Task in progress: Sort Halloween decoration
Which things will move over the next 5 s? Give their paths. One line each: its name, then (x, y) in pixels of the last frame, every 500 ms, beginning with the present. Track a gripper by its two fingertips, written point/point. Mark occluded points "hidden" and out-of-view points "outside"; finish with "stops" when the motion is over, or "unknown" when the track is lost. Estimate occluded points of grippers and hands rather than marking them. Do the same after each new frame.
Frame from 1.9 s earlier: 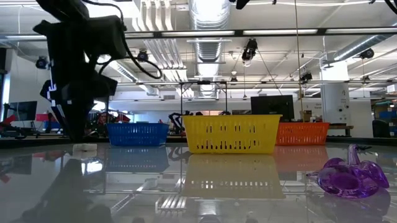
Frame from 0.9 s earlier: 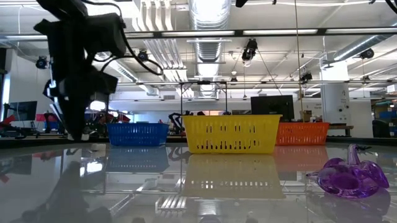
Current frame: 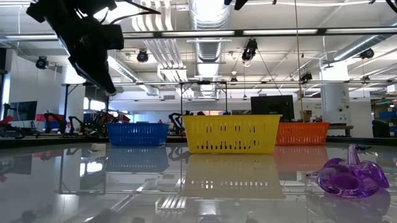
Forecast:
small white toy: (115, 91) (140, 75) (171, 72) (199, 69) (206, 69) (207, 68) (207, 68) (206, 68) (205, 69) (205, 69) (221, 76)
robot's left gripper: (113, 93)/(113, 93) (144, 72)/(144, 72) (173, 69)/(173, 69) (198, 73)/(198, 73) (207, 67)/(207, 67) (208, 66)/(208, 66) (207, 66)/(207, 66) (207, 67)/(207, 67) (207, 68)/(207, 68) (205, 70)/(205, 68) (202, 71)/(202, 68)
robot's right gripper: (229, 7)/(236, 11) (231, 25)/(239, 27) (237, 30)/(243, 30) (260, 34)/(266, 33) (239, 39)/(243, 43) (226, 50)/(230, 58) (211, 56)/(216, 63) (207, 60)/(211, 68) (206, 64)/(208, 67) (207, 65)/(207, 66) (211, 69)/(212, 70)

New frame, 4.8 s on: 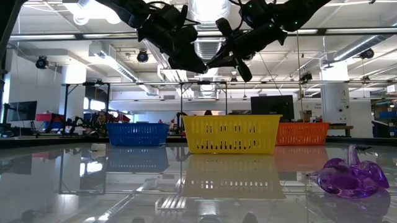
small white toy: (205, 68) (246, 87) hidden hidden hidden hidden hidden hidden (254, 111) (270, 108) (289, 110)
robot's left gripper: (204, 72)/(205, 69) (192, 69)/(192, 66) (182, 69)/(182, 66) (180, 70)/(181, 67) (178, 71)/(178, 68) (178, 71)/(179, 68) (177, 72)/(178, 69) stops
robot's right gripper: (207, 65)/(207, 66) (239, 82)/(239, 82) (285, 102)/(285, 102) (267, 99)/(268, 99) (254, 113)/(257, 116) (237, 135)/(239, 138) (238, 149)/(240, 150) (239, 146)/(239, 146) (246, 121)/(246, 121) (273, 100)/(273, 100) (298, 118)/(299, 118)

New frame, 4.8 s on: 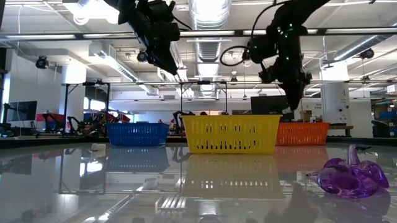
robot's right gripper: (294, 110)/(294, 110) (298, 126)/(298, 126) (292, 120)/(292, 120) (287, 116)/(287, 116) (287, 116)/(287, 116) (287, 116)/(287, 116) (286, 116)/(286, 116) (280, 117)/(280, 117) (282, 118)/(282, 118) (285, 121)/(285, 121) (285, 121)/(285, 121)

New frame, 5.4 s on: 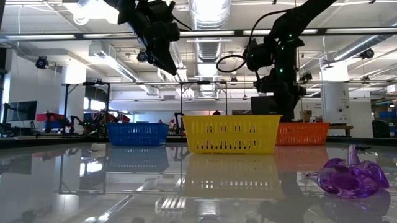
robot's left gripper: (174, 74)/(174, 71) (177, 73)/(177, 70) (177, 73)/(178, 69) (172, 77)/(173, 76) (166, 62)/(166, 60) (146, 60)/(144, 56) (133, 36)/(129, 29) (120, 8)/outside outside stops
robot's right gripper: (284, 121)/(286, 121) (282, 121)/(284, 121) (274, 120)/(277, 120) (275, 120)/(277, 120) (282, 110)/(285, 111) (286, 80)/(291, 82) (315, 85)/(322, 87) (355, 90)/(365, 91) outside outside outside

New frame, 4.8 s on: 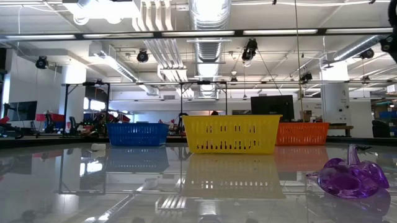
robot's right gripper: outside outside outside outside outside outside outside outside outside outside (302, 94)/(303, 95)

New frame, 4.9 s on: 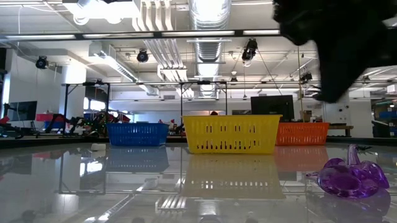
black toy spider: (321, 95) (244, 96) (239, 101) hidden hidden hidden hidden hidden hidden hidden hidden
robot's left gripper: (108, 2)/outside (105, 3)/outside (102, 4)/outside (102, 4)/outside (101, 4)/outside (119, 8)/outside (121, 14)/(114, 5) (117, 9)/outside stops
robot's right gripper: (331, 102)/(332, 102) (248, 99)/(248, 99) (242, 104)/(242, 105) (237, 101)/(238, 102) (247, 107)/(251, 108) (246, 94)/(252, 98) (279, 63)/(286, 70) (323, 60)/(333, 68) (330, 104)/(339, 109) (334, 126)/(347, 133) (351, 162)/(363, 165)

